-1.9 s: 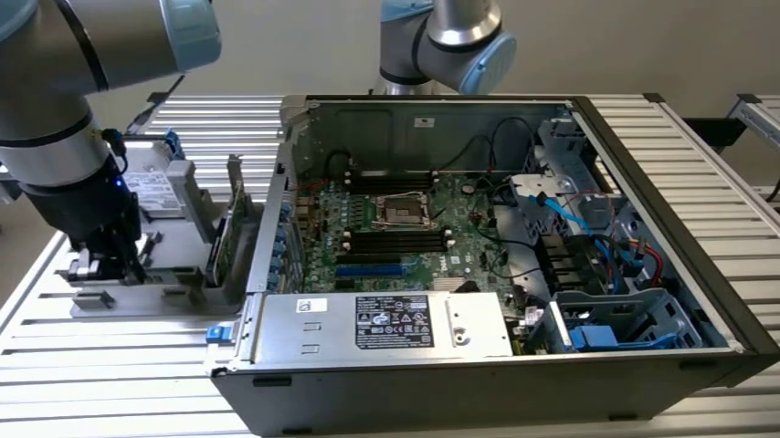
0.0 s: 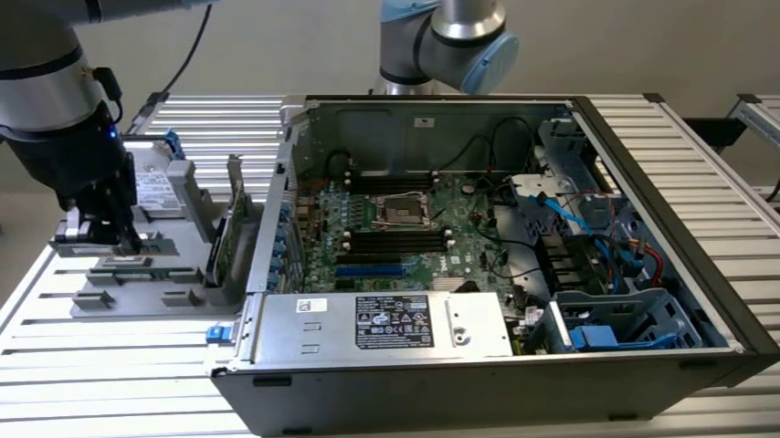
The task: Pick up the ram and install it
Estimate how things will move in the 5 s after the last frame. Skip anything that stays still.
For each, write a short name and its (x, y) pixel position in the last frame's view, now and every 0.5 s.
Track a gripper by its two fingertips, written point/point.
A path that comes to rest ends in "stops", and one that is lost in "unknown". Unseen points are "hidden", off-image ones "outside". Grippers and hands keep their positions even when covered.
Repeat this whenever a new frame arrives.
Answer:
green RAM stick: (115, 248) (117, 238) (119, 227) (121, 217) (124, 207) (134, 200) (146, 191) (158, 181) (180, 178) (201, 174) (222, 170)
gripper: (129, 248)/(128, 250) (131, 237)/(130, 240) (135, 227)/(134, 230) (140, 217)/(139, 220) (143, 207)/(142, 209) (151, 201)/(150, 204) (164, 191)/(163, 194) (179, 181)/(178, 184) (196, 175)/(196, 177) (223, 172)/(222, 174) (244, 169)/(243, 172)

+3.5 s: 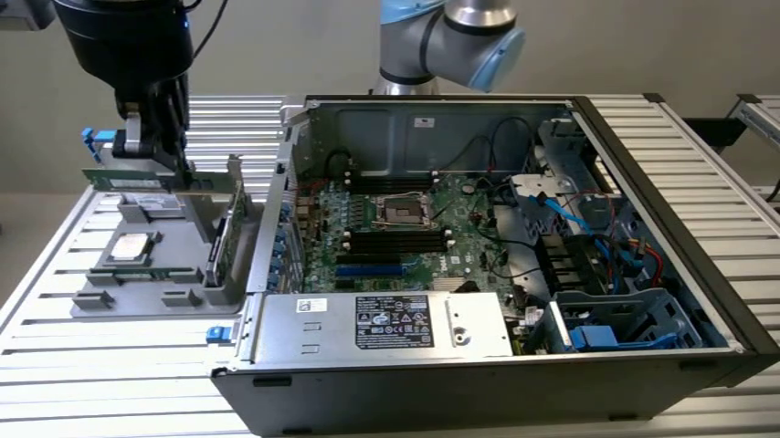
green RAM stick: (158, 181) (180, 178) (201, 174) (222, 170) (243, 166) (264, 164) (285, 162) (305, 161) (327, 160) (349, 159) (369, 159)
gripper: (179, 181)/(178, 184) (196, 175)/(196, 177) (223, 172)/(222, 174) (244, 169)/(243, 172) (263, 167)/(263, 170) (283, 165)/(283, 168) (304, 163)/(304, 166) (325, 162)/(325, 164) (345, 161)/(346, 164) (367, 161)/(368, 164) (388, 160)/(388, 163)

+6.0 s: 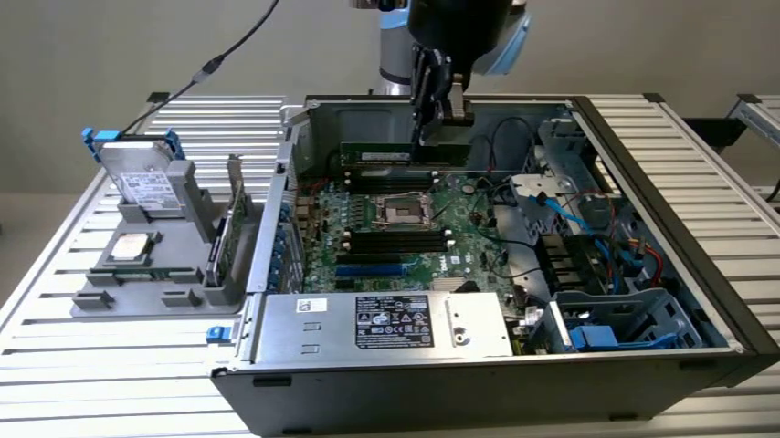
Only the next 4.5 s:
green RAM stick: (405, 155) (406, 145) (407, 138) (406, 133) (406, 133) (406, 133) (406, 133) (405, 138) (405, 143) (406, 147)
gripper: (420, 154)/(420, 156) (420, 144)/(421, 146) (418, 135)/(419, 137) (418, 132)/(418, 134) (418, 132)/(418, 134) (418, 132)/(418, 134) (418, 133)/(418, 134) (417, 137)/(417, 139) (417, 142)/(418, 144) (418, 148)/(419, 150)

